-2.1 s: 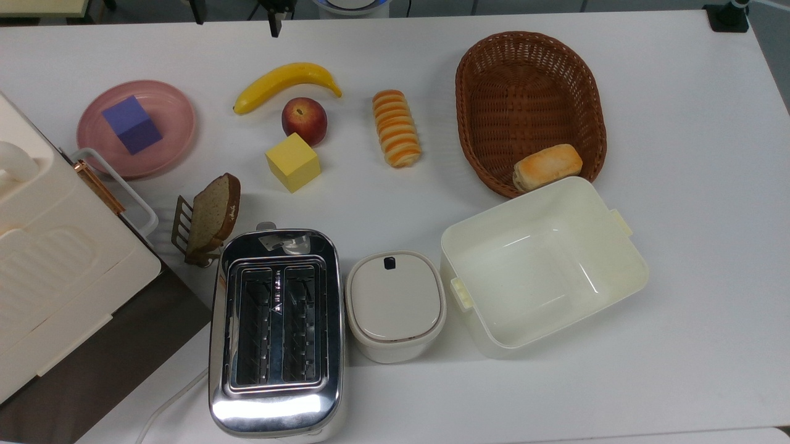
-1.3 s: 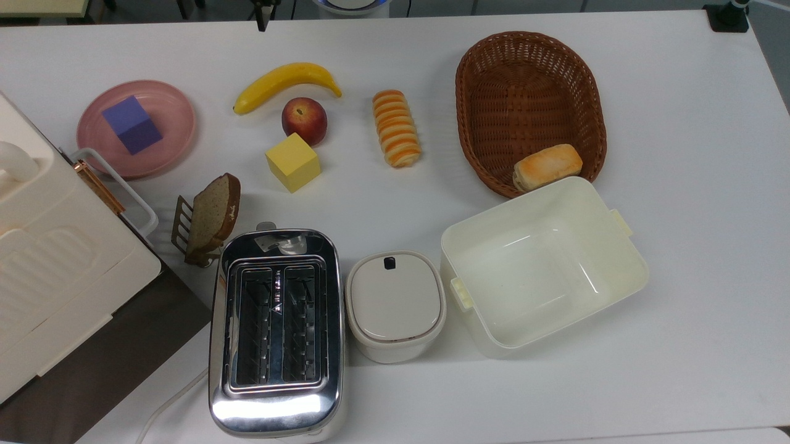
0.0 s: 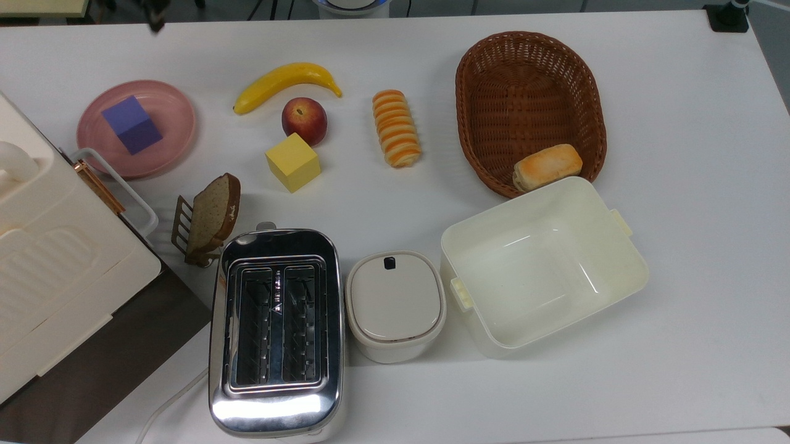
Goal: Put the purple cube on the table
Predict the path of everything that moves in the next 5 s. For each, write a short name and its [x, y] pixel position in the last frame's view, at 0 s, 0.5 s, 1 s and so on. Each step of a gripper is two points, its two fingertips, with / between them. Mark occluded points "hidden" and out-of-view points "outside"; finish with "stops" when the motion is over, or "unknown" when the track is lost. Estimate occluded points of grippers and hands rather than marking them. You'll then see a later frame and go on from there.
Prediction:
gripper: [109, 6]/[159, 30] [116, 90]/[151, 118] [111, 88]/[142, 119] [115, 97]/[143, 129] [99, 88]/[125, 121] [100, 96]/[126, 129] [99, 101]/[127, 134] [100, 104]/[128, 137] [101, 109]/[129, 142] [106, 118]/[128, 143] [107, 123]/[125, 143]

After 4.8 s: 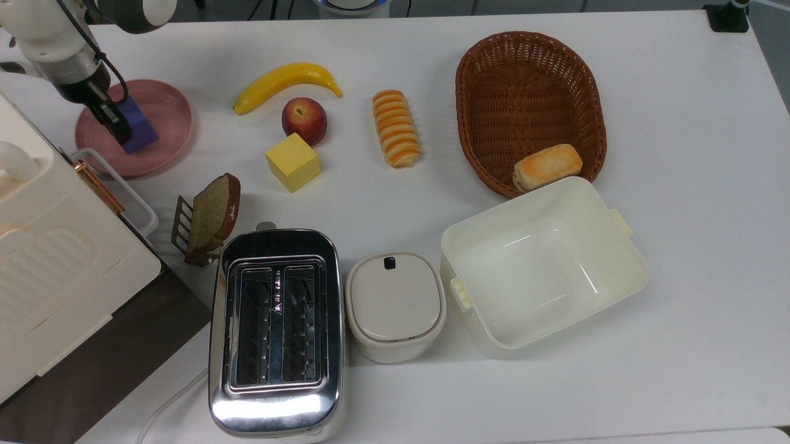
purple cube: [128, 125] [127, 128] [165, 141] [210, 149] [221, 150] [226, 164] stops
gripper: [107, 123]/[125, 143] [106, 125]/[123, 145] [134, 135]/[155, 154] [186, 152]/[210, 170] [190, 142]/[216, 161] [181, 133]/[221, 163] [179, 123]/[223, 154] [196, 56]/[258, 80] [191, 46]/[254, 69] stops

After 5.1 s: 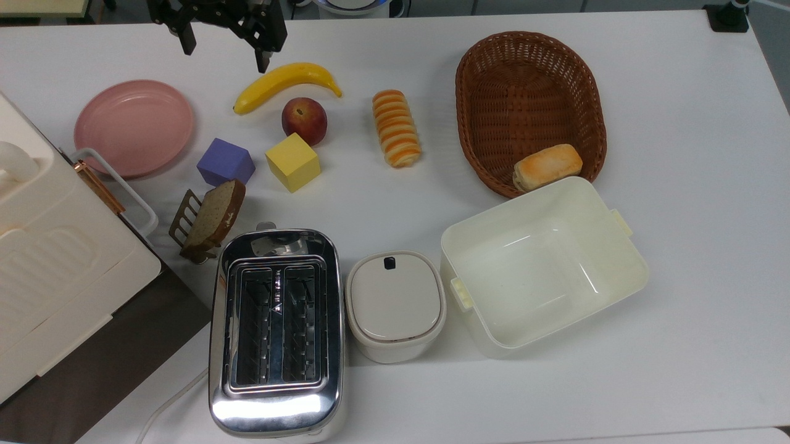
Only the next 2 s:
gripper: [194, 51]/[260, 67] [198, 45]/[264, 61] [200, 41]/[267, 56] [202, 38]/[269, 52] [205, 35]/[272, 49]

